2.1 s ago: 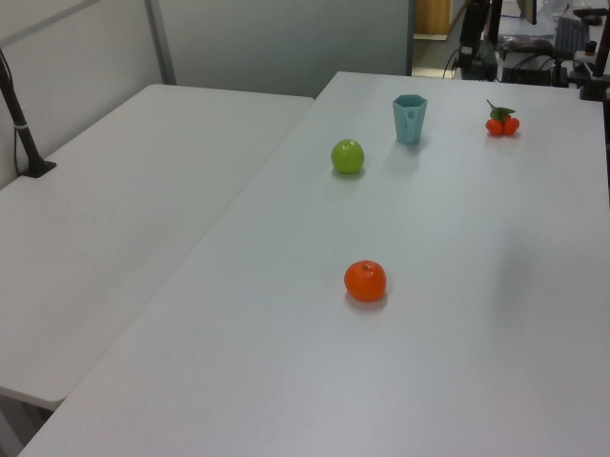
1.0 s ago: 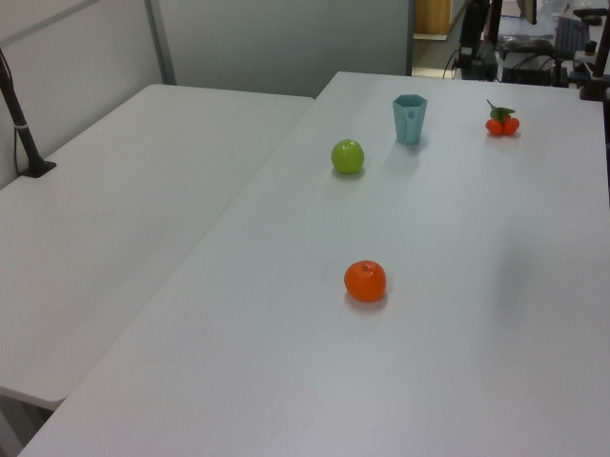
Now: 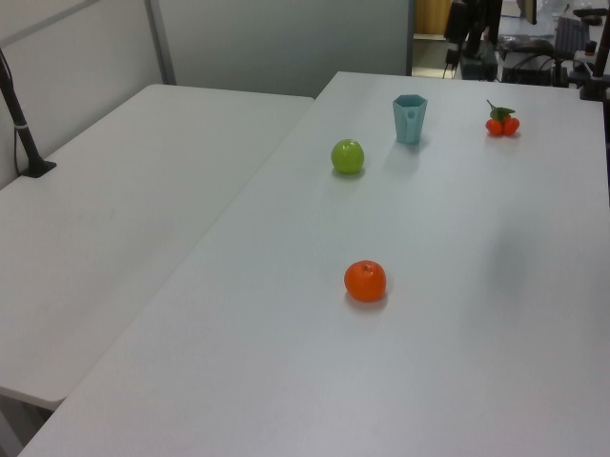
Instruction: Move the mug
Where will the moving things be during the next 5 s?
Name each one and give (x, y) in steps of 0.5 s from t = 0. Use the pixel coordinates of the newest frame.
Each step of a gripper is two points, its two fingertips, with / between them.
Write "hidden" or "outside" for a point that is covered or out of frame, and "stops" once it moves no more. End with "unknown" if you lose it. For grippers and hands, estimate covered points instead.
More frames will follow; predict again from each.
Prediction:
teal hexagonal mug: (410, 119) (410, 119) (410, 119) (410, 119) (410, 119) (410, 119) (410, 119) (410, 119) (408, 118) (408, 116) (403, 98)
gripper: (470, 53)/(451, 63) (449, 53)/(417, 58) (437, 70)/(404, 73) (428, 94)/(396, 95) (428, 114)/(398, 115) (427, 127)/(400, 129) (424, 129)/(403, 131) (419, 134)/(410, 136) (419, 134)/(411, 135) (419, 133)/(411, 134) (415, 116)/(407, 117)

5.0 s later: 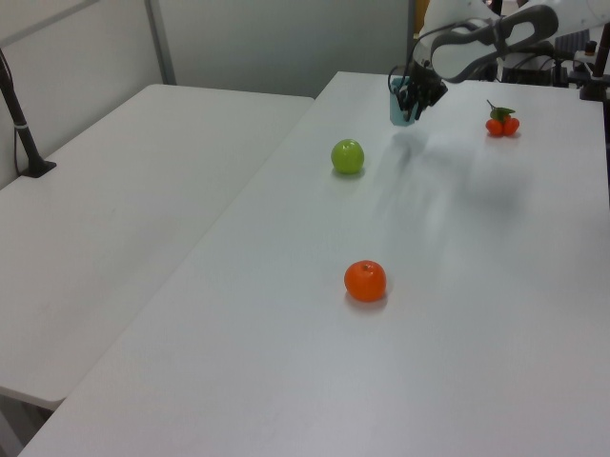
teal hexagonal mug: (404, 101) (394, 63) (398, 51) (411, 81) (440, 119) (461, 153) (467, 177) (469, 189) (472, 192) stops
gripper: (415, 119)/(407, 120) (407, 79)/(398, 80) (416, 65)/(408, 67) (437, 88)/(432, 92) (470, 124)/(468, 129) (492, 156)/(492, 162) (496, 182)/(496, 188) (495, 193)/(495, 200) (498, 198)/(498, 207) (500, 189)/(500, 210) (502, 162)/(501, 182)

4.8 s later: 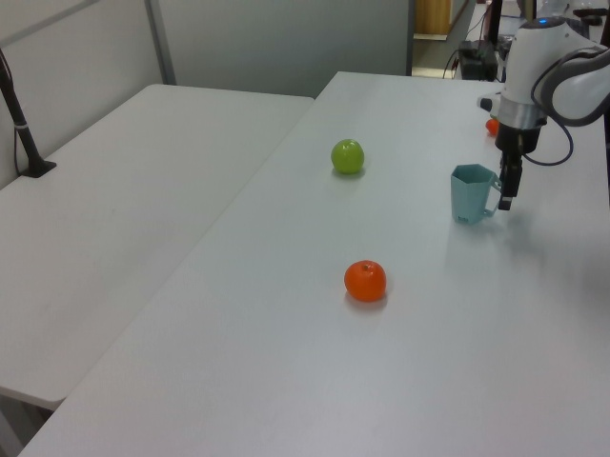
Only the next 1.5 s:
gripper: (502, 186)/(503, 208) (500, 104)/(497, 121) (508, 52)/(496, 69) (474, 61)/(463, 76)

